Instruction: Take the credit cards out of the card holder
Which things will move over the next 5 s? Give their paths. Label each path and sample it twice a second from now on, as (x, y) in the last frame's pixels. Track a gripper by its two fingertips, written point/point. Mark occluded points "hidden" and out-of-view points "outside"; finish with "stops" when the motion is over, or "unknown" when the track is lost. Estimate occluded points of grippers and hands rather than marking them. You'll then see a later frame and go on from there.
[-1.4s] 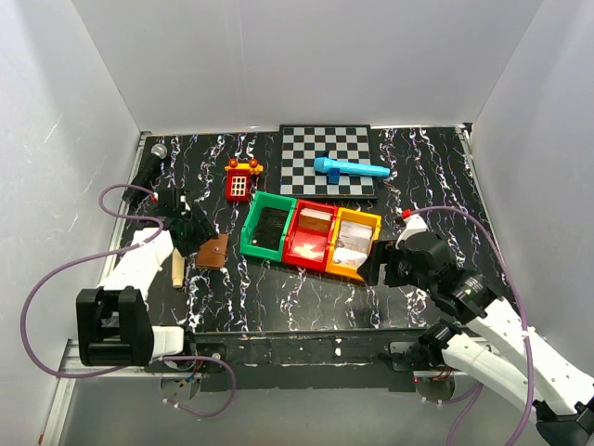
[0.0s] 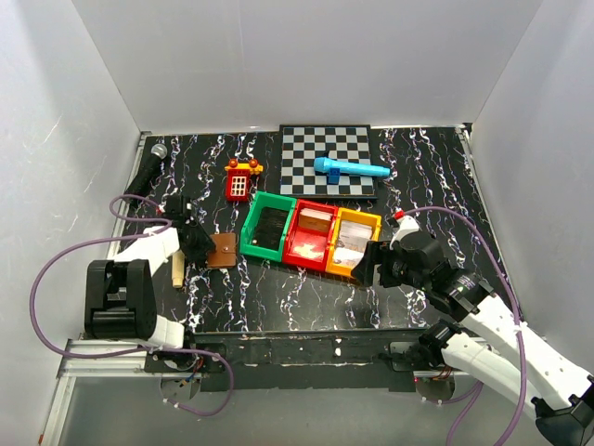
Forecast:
brown leather card holder: (221, 250) (237, 269) (261, 288) (280, 300) (285, 299) (289, 298) stops
robot's left gripper: (209, 256)/(215, 252) (222, 274)/(228, 269) (243, 295)/(250, 291) (272, 300)/(280, 296) (272, 291)/(286, 283) (258, 297)/(269, 292) (268, 299)/(276, 296) (278, 306)/(285, 304) (274, 305)/(283, 302) (273, 299)/(279, 298) (278, 296)/(284, 295)
robot's right gripper: (352, 271)/(377, 268) (351, 272)/(375, 270) (352, 275)/(376, 273) (338, 294)/(360, 291) (319, 293)/(342, 293) (300, 297)/(323, 296) (296, 300)/(314, 299) (298, 296)/(310, 296) (300, 292)/(317, 291) (299, 304)/(314, 300) (300, 304)/(318, 299)

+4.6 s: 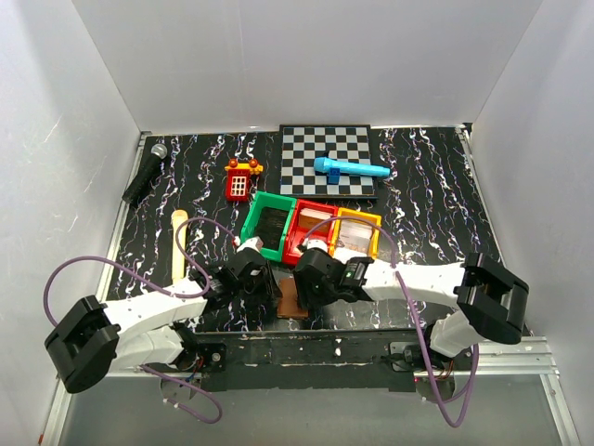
robot's right gripper: (299, 304)/(314, 300) (296, 297)/(316, 292) (296, 294)/(314, 289) (293, 297)/(312, 291) (297, 303)/(317, 300) (296, 305)/(310, 304) (300, 305)/(308, 305) (302, 306)/(306, 305) (300, 312)/(314, 311) (297, 314)/(303, 314) (300, 312)/(300, 312)

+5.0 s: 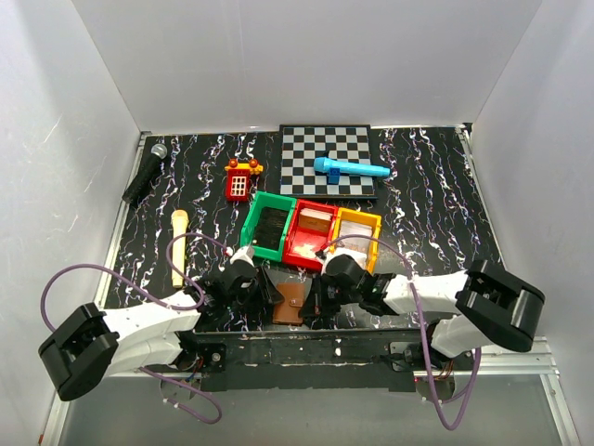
brown leather card holder: (289, 304) (290, 296) (292, 289) (294, 286) (294, 289) (291, 290) (288, 292) (288, 293) (288, 285) (286, 270) (285, 262)
robot's left gripper: (276, 300)/(283, 298) (265, 285)/(281, 279) (273, 273)/(283, 278) (282, 274)/(287, 284) (279, 273)/(285, 284) (285, 277)/(288, 288) (283, 279)/(282, 286) (282, 282)/(282, 284) (285, 264)/(286, 265) (280, 253)/(282, 252) (281, 254)/(284, 253)
robot's right gripper: (300, 313)/(300, 313) (305, 308)/(305, 308) (304, 293)/(304, 293) (305, 300)/(305, 300) (306, 301)/(306, 301) (304, 302)/(304, 302) (303, 304)/(303, 304) (305, 304)/(305, 304) (315, 284)/(326, 276) (311, 268)/(332, 257) (291, 261)/(312, 250)

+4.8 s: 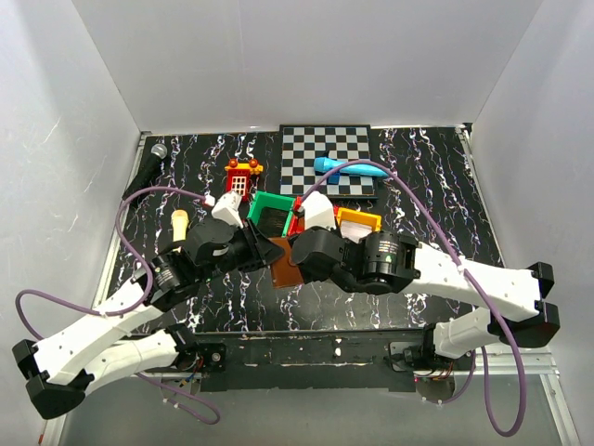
robot's right gripper: (301, 262)/(322, 252) (287, 263)/(306, 253) (288, 264)/(301, 257) (288, 264)/(297, 259) (289, 264)/(291, 263) (289, 264)/(289, 264) (295, 266)/(295, 266) (290, 272)/(303, 265) (282, 266)/(296, 258) (285, 266)/(297, 259) (288, 264)/(290, 263)

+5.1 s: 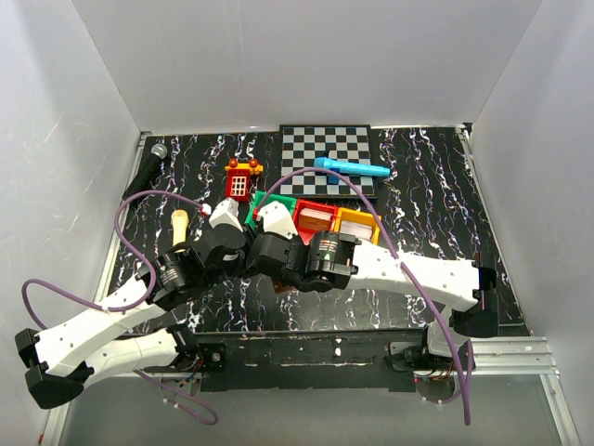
robot's right gripper: (289, 264)/(289, 264) (291, 264)/(291, 264) (293, 263)/(293, 263) (298, 267)/(306, 263) (281, 266)/(298, 256) (286, 263)/(301, 254) (288, 262)/(293, 260) stops

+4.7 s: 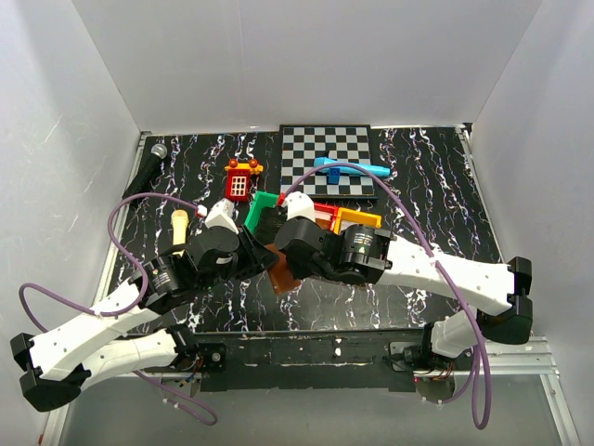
brown leather card holder: (282, 268) (282, 268) (281, 268) (282, 269) (286, 271) (291, 276) (298, 279) (302, 280) (299, 280) stops
robot's left gripper: (273, 257)/(275, 256) (273, 257)/(275, 255) (271, 257)/(273, 256) (273, 258)/(276, 257) (278, 260)/(280, 259) (284, 264)/(286, 264) (298, 271)/(298, 273) (296, 259)/(295, 261) (294, 266)/(293, 268) stops
robot's right gripper: (292, 260)/(292, 260) (293, 260)/(293, 260) (307, 260)/(307, 260) (308, 258)/(320, 253) (290, 273)/(293, 271) (309, 269)/(312, 267) (308, 269)/(317, 264) (316, 268)/(327, 260) (324, 269)/(334, 260) (315, 273)/(323, 262) (313, 278)/(319, 267)

